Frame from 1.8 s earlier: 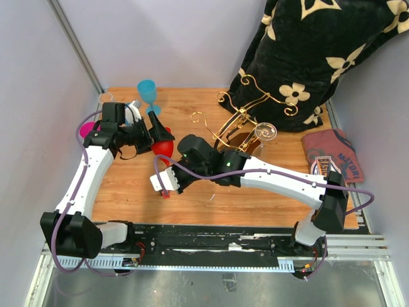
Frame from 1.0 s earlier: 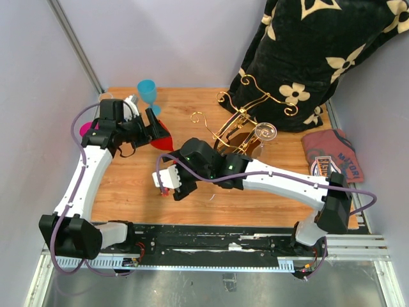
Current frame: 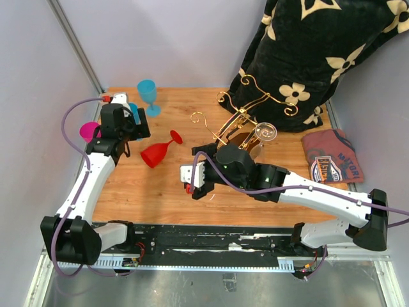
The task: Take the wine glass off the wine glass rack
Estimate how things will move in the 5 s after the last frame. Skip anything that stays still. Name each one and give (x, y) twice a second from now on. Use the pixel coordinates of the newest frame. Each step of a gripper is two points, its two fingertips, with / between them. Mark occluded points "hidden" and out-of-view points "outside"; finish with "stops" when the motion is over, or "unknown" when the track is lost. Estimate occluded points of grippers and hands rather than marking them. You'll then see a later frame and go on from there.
red plastic wine glass: (158, 152) (175, 165) (188, 172) (179, 166) (157, 156) (139, 146) (128, 139) (125, 144) (127, 148) stops
robot's left gripper: (124, 130)/(147, 127) (117, 136)/(139, 128) (105, 136)/(127, 124) (98, 135)/(120, 121) (97, 135)/(118, 120) (93, 132)/(114, 116) (94, 132)/(115, 116) (99, 133)/(119, 118) (98, 133)/(119, 118) (123, 132)/(139, 121) (128, 132)/(144, 121)
robot's right gripper: (192, 177)/(192, 149) (165, 177)/(171, 153) (177, 171)/(177, 171) (172, 152)/(173, 151) (160, 140)/(160, 139) (141, 130)/(141, 130) (132, 124)/(132, 124) (130, 130)/(138, 124) (148, 124)/(157, 116) (229, 115)/(241, 110) (281, 130)/(289, 132)

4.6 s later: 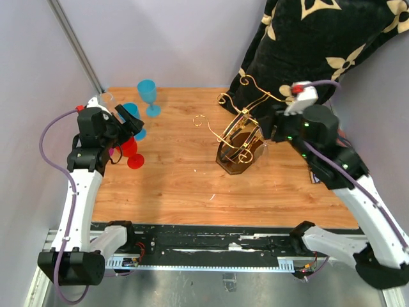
clear wine glass: (266, 141) (264, 141) (266, 142) (267, 142) (268, 142) (271, 142) (270, 136) (262, 132) (262, 145) (271, 160) (258, 153)
robot's left gripper: (126, 133)/(142, 122) (128, 132)/(144, 121) (129, 133)/(145, 122) (131, 135)/(146, 124) (131, 135)/(146, 124) (131, 135)/(147, 124) (131, 135)/(147, 124) (131, 136)/(147, 125) (133, 137)/(149, 126) (136, 139)/(153, 127) (141, 138)/(156, 127)
robot's right gripper: (259, 120)/(272, 118) (280, 133)/(287, 135) (276, 130)/(279, 131) (274, 127)/(275, 128) (270, 125)/(271, 125) (279, 128)/(280, 128) (278, 121)/(279, 121) (265, 117)/(265, 117) (267, 130)/(267, 130) (274, 152)/(274, 152) (278, 146)/(278, 146)

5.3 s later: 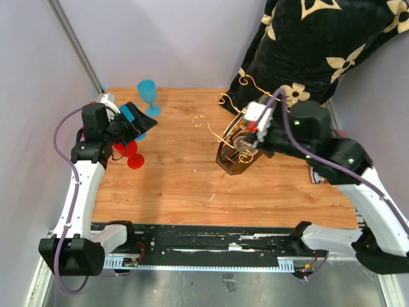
clear wine glass: (243, 143) (223, 105) (185, 111) (171, 116) (166, 119) (164, 120) (162, 119) (162, 122) (162, 124) (157, 119) (153, 118)
robot's left gripper: (141, 133)/(156, 121) (152, 124)/(163, 112) (157, 116)/(165, 105) (157, 114)/(166, 104) (158, 112)/(166, 102) (161, 117)/(169, 107) (161, 115)/(167, 107) (155, 112)/(163, 106) (153, 115)/(166, 113) (144, 109)/(158, 107) (140, 107)/(154, 104)
robot's right gripper: (243, 138)/(244, 137) (214, 139)/(214, 139) (183, 151)/(182, 151) (173, 154)/(173, 153) (171, 158)/(171, 157) (168, 159)/(167, 158) (168, 158)/(168, 156) (179, 163)/(174, 134) (194, 160)/(197, 130) (202, 162)/(208, 131) (209, 165)/(217, 136)

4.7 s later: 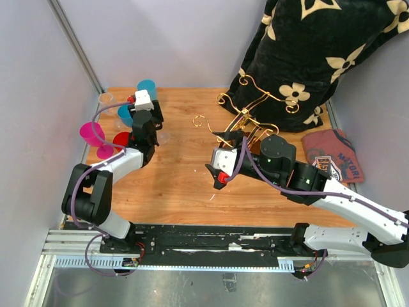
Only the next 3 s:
robot's left gripper: (141, 108)/(155, 105) (141, 110)/(155, 107) (139, 111)/(160, 107) (139, 111)/(161, 108) (135, 114)/(157, 108) (139, 112)/(162, 107) (139, 118)/(163, 114)
robot's right gripper: (205, 164)/(211, 134) (213, 163)/(221, 134) (216, 165)/(225, 135) (219, 165)/(228, 136) (224, 167)/(235, 137) (251, 136)/(274, 122) (288, 135)/(313, 139)

